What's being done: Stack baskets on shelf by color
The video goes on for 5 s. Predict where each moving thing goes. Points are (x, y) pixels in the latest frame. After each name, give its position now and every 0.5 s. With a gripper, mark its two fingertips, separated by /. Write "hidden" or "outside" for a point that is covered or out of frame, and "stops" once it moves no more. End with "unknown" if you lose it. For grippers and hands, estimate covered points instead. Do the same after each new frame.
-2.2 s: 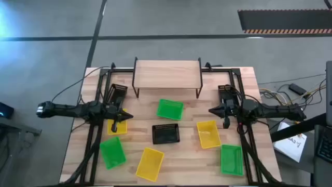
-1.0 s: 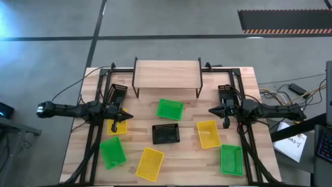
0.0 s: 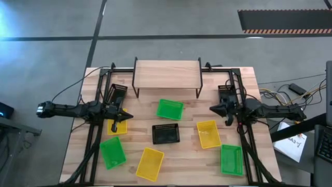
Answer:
yellow plastic basket: (209, 134) (209, 134) (209, 134) (209, 134) (205, 135) (196, 136) (174, 113) (167, 92) (167, 81) (168, 71) (168, 71)
robot's right gripper: (208, 110)/(208, 110) (207, 114)/(207, 114) (209, 136)/(208, 133) (212, 148)/(211, 143) (212, 148)/(211, 145) (200, 150)/(200, 150) (174, 130)/(174, 130) (167, 90)/(167, 90) (170, 80)/(170, 80) (170, 82)/(170, 82) (174, 83)/(175, 78)

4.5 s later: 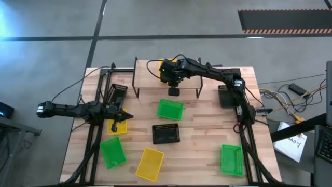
black plastic basket: (166, 133) (166, 133) (166, 133) (166, 133) (166, 131) (165, 130) (160, 132) (172, 96) (187, 72) (189, 69) (189, 70)
robot's right gripper: (170, 82)/(170, 82) (174, 83)/(175, 78) (183, 115)/(182, 110) (186, 134)/(181, 130) (180, 134)/(175, 131) (177, 135)/(177, 135) (173, 141)/(173, 141) (178, 108)/(178, 108) (190, 78)/(190, 78) (189, 79)/(189, 79) (192, 82)/(192, 77)

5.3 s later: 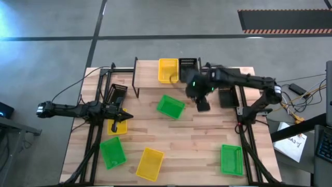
green plastic basket: (171, 106) (171, 106) (167, 108) (163, 110) (159, 111) (160, 112) (161, 113) (157, 104) (150, 89) (143, 74) (144, 66)
robot's left gripper: (134, 118)/(134, 118) (134, 118)/(134, 118) (133, 115)/(133, 115) (130, 112)/(130, 112) (133, 108)/(133, 108) (151, 117)/(150, 120) (157, 117)/(155, 124) (156, 121)/(155, 122) (154, 122)/(154, 122) (151, 79)/(151, 79) (153, 66)/(153, 66)
robot's right gripper: (192, 102)/(191, 96) (183, 117)/(181, 112) (181, 114)/(179, 111) (171, 117)/(170, 117) (165, 123)/(164, 123) (166, 122)/(166, 122) (168, 124)/(168, 124) (168, 123)/(167, 123) (168, 111)/(167, 106) (187, 107)/(187, 106) (196, 112)/(197, 112)

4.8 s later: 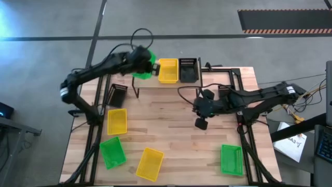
green plastic basket: (144, 64) (144, 69) (146, 71) stops
yellow plastic basket: (117, 122) (117, 122) (117, 122) (117, 122) (117, 122) (117, 122) (117, 122) (117, 121) (119, 127) (128, 123) (146, 93)
green plastic basket: (113, 153) (113, 153) (113, 153) (113, 153) (113, 153) (113, 153) (113, 153) (113, 153) (113, 158) (115, 167) (115, 169)
robot's left gripper: (152, 65)/(152, 65) (153, 69)/(153, 69) (155, 71)/(156, 71) (152, 68)/(157, 68) (146, 74)/(150, 78) (140, 122)/(141, 128) (122, 130)/(124, 137) (120, 128)/(121, 134) (120, 131)/(120, 132) (133, 146)/(133, 146) (171, 110)/(171, 110)
robot's right gripper: (192, 111)/(193, 110) (199, 112)/(199, 112) (205, 110)/(205, 110) (207, 109)/(207, 108) (206, 109)/(206, 108) (201, 111)/(201, 110) (196, 114)/(196, 113) (195, 113)/(195, 112) (194, 112)/(194, 112) (198, 110)/(198, 109) (205, 109)/(205, 108)

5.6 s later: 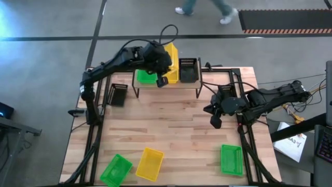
yellow plastic basket: (167, 58) (167, 62) (168, 65) (167, 66) (167, 65) (166, 65) (166, 65) (167, 65) (168, 66) (165, 66) (165, 67)
robot's left gripper: (170, 70)/(170, 70) (171, 76)/(171, 76) (170, 77)/(170, 77) (168, 75)/(168, 78) (169, 74)/(169, 76) (169, 73)/(169, 73) (168, 74)/(168, 75) (168, 72)/(169, 76) (169, 75)/(169, 75) (165, 75)/(165, 75) (166, 73)/(166, 76)

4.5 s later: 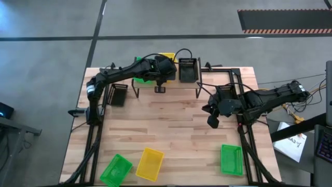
robot's left gripper: (165, 75)/(165, 75) (166, 73)/(166, 76) (165, 77)/(165, 81) (165, 78)/(165, 81) (168, 80)/(168, 81) (168, 80)/(168, 81) (164, 72)/(165, 78) (146, 108)/(145, 114) (125, 156)/(125, 162) (128, 169)/(128, 176) (126, 179)/(129, 185)

